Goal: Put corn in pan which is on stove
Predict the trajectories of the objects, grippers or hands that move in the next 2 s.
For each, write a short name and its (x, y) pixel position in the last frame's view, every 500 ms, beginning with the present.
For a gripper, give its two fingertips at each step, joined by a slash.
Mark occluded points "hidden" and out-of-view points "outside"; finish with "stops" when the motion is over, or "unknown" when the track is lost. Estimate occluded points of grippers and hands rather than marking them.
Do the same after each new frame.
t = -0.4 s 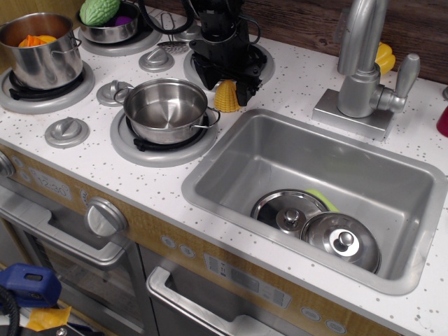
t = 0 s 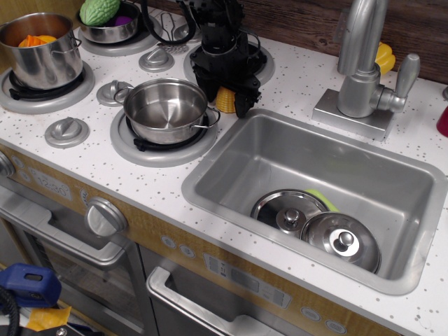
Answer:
yellow toy corn: (227, 97) (226, 94) (207, 80) (189, 66) (178, 58)
black robot gripper: (209, 101)/(241, 116) (212, 100)/(236, 112) (193, 86)/(218, 99) (173, 72)/(199, 86) (161, 63)/(188, 78)

